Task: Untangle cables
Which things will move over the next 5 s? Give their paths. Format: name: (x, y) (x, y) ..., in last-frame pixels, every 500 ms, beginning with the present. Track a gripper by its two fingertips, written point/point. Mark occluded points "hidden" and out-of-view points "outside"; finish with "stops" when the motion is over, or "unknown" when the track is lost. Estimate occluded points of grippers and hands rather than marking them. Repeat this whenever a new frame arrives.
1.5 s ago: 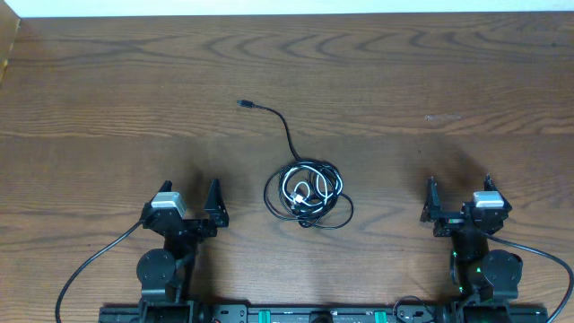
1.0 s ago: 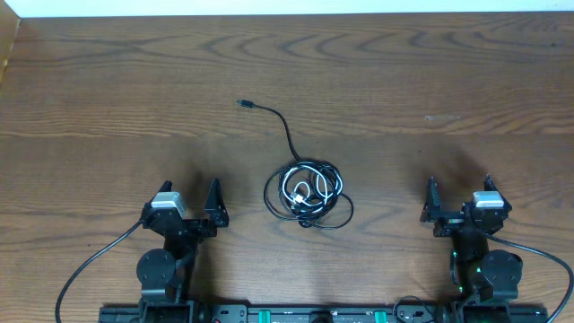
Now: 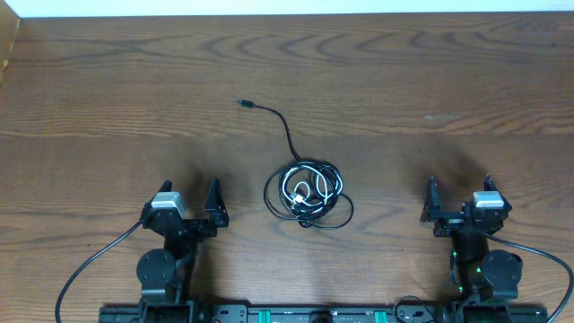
robot's left gripper: (172, 182)/(216, 181) (172, 182)/(216, 181) (172, 182)/(216, 181) (172, 182)/(216, 181) (173, 184)/(217, 182) (169, 174)/(215, 172) (175, 153)/(221, 155) (214, 149)/(259, 164) (253, 175)/(295, 185) (260, 185)/(304, 189) (261, 191)/(305, 189)

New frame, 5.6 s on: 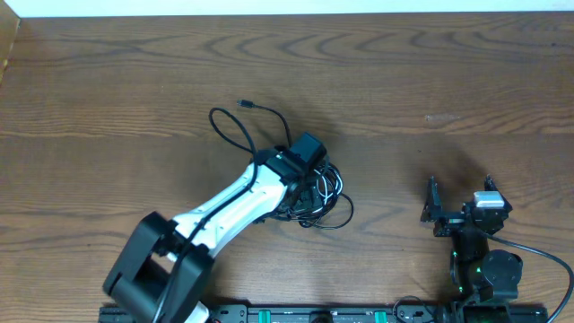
black cable: (306, 186) (307, 186) (309, 186) (311, 186) (315, 189) (310, 182) (294, 169) (284, 165) (286, 161) (298, 150) (314, 153)
white cable: (312, 188) (315, 188) (316, 188) (317, 189) (318, 195) (312, 190) (297, 177) (291, 169) (295, 159) (307, 143) (324, 146)
robot's left gripper: (267, 213)/(307, 203) (272, 208)/(311, 196) (271, 211)/(309, 197) (279, 207)/(298, 200) (287, 203)/(289, 202) (289, 189)/(291, 188) (278, 171)/(280, 169) (273, 166)/(275, 165) (277, 159)/(279, 157) (286, 135)/(288, 133) (308, 137)/(310, 136)
robot's right gripper: (431, 180)/(482, 178) (431, 180)/(482, 178) (431, 180)/(482, 178) (431, 180)/(482, 178) (431, 180)/(482, 178) (431, 180)/(482, 178) (430, 179)/(480, 178) (425, 183)/(473, 180) (397, 163)/(438, 149) (378, 172)/(397, 155) (357, 201)/(370, 165)

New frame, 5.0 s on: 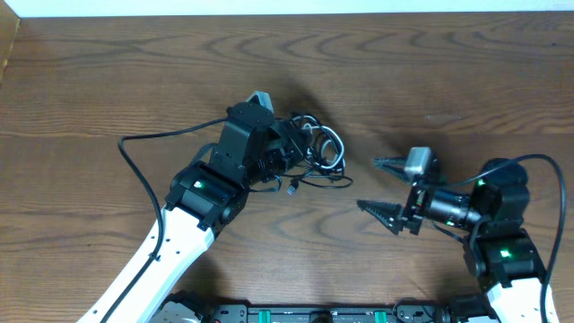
black cable: (314, 153) (327, 166) (330, 166) (331, 167) (330, 168) (329, 167) (317, 171) (302, 177) (301, 178) (297, 176) (294, 173)
white cable: (324, 146) (339, 157) (340, 154) (337, 152) (332, 156) (326, 161) (317, 171) (309, 183) (306, 184) (303, 182) (300, 179)
robot's left gripper: (308, 137)/(310, 136) (325, 149)/(327, 148) (329, 149)/(331, 148) (325, 148)/(327, 147) (311, 152)/(313, 151) (302, 157)/(304, 156) (300, 160)/(302, 159) (300, 159)/(302, 158) (300, 155)/(302, 154) (296, 152)/(298, 151) (295, 152)/(297, 151)
robot's right gripper: (357, 201)/(370, 165) (343, 187)/(352, 155) (333, 180)/(334, 175) (334, 175)/(334, 175) (338, 165)/(338, 165) (340, 160)/(340, 160) (341, 158)/(343, 152) (338, 181)/(342, 166) (333, 198)/(339, 181) (316, 213)/(320, 204) (306, 209)/(311, 204)

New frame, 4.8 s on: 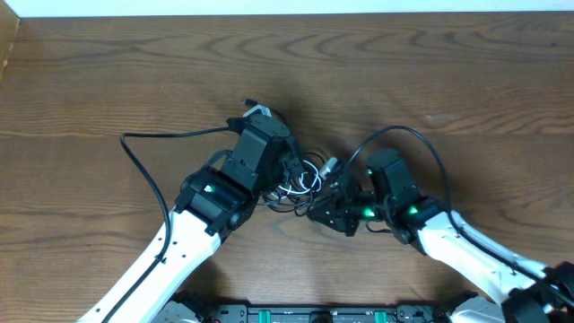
black cable: (294, 173) (293, 172) (293, 169) (294, 159) (298, 161) (305, 164) (309, 166) (296, 164) (284, 163) (272, 166) (266, 169)
white cable: (300, 179) (300, 177) (301, 175) (307, 161) (295, 172) (290, 175) (282, 175) (252, 173) (224, 172) (197, 176) (184, 184)
robot's left gripper: (295, 152)/(297, 151) (295, 152)/(297, 151) (295, 153)/(297, 152) (279, 163)/(281, 162) (274, 162)/(276, 161) (269, 161)/(271, 160) (242, 164)/(244, 162) (203, 166)/(205, 164) (160, 169)/(162, 167) (124, 185)/(125, 183) (102, 203)/(109, 185)
robot's right gripper: (307, 213)/(311, 207) (306, 201)/(313, 197) (309, 199)/(309, 199) (310, 180)/(310, 180) (319, 165)/(319, 165) (349, 167)/(349, 167) (381, 174)/(381, 174) (398, 172)/(398, 172) stops

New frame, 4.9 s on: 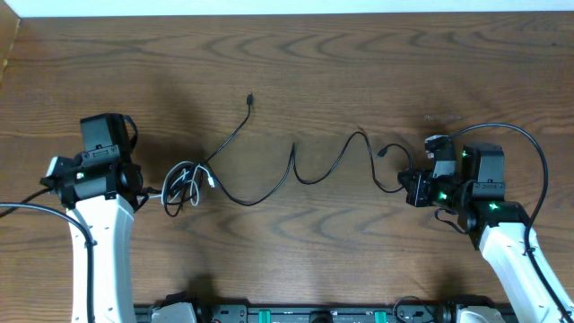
black cable: (266, 169) (266, 170) (266, 170) (266, 170) (266, 170) (267, 170) (267, 170) (286, 155) (298, 144) stops
white cable: (184, 183) (185, 186) (187, 188) (187, 188) (187, 188) (188, 187) (189, 187) (210, 164) (222, 139) (221, 128) (223, 122)
robot's left gripper: (106, 196)/(108, 190) (101, 214)/(119, 177) (135, 200)/(165, 171) (151, 191)/(185, 170) (168, 176)/(212, 171) (167, 182)/(210, 180) (183, 184)/(198, 184) (203, 175)/(205, 175) (211, 141)/(213, 141) (208, 137)/(211, 138) (208, 132)/(210, 133)
robot's right gripper: (400, 176)/(400, 176) (400, 175)/(400, 175) (401, 175)/(401, 175) (401, 175)/(401, 175) (401, 175)/(401, 175) (401, 175)/(401, 175) (401, 175)/(401, 175) (403, 175)/(403, 175) (430, 184)/(440, 185) (409, 182)/(440, 184) (403, 160)/(440, 152)

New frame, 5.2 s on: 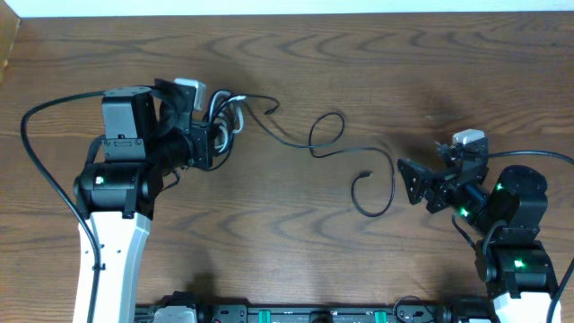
black cable: (300, 144) (318, 140) (338, 145) (354, 156) (367, 166) (372, 169) (375, 170) (378, 168) (388, 168) (391, 160) (390, 157)
white cable: (225, 118) (266, 115) (299, 123) (319, 130) (336, 137) (343, 143) (346, 145) (346, 144) (364, 133) (369, 118) (362, 117)
robot's left gripper: (213, 126)/(216, 126) (248, 122)/(250, 123) (282, 128)/(284, 129) (306, 135)/(307, 136) (321, 143)/(324, 144) (333, 154)/(335, 155) (322, 146)/(344, 156) (293, 145)/(330, 155) (288, 146)/(326, 156) (300, 152)/(337, 164) (305, 146)/(341, 159)
robot's right gripper: (399, 161)/(435, 149) (375, 179)/(400, 148) (341, 200)/(355, 158) (324, 212)/(330, 168) (318, 208)/(324, 167) (322, 183)/(323, 178) (323, 181)/(323, 181) (329, 169)/(329, 169) (350, 150)/(350, 150) (354, 129)/(354, 129) (353, 122)/(353, 122)

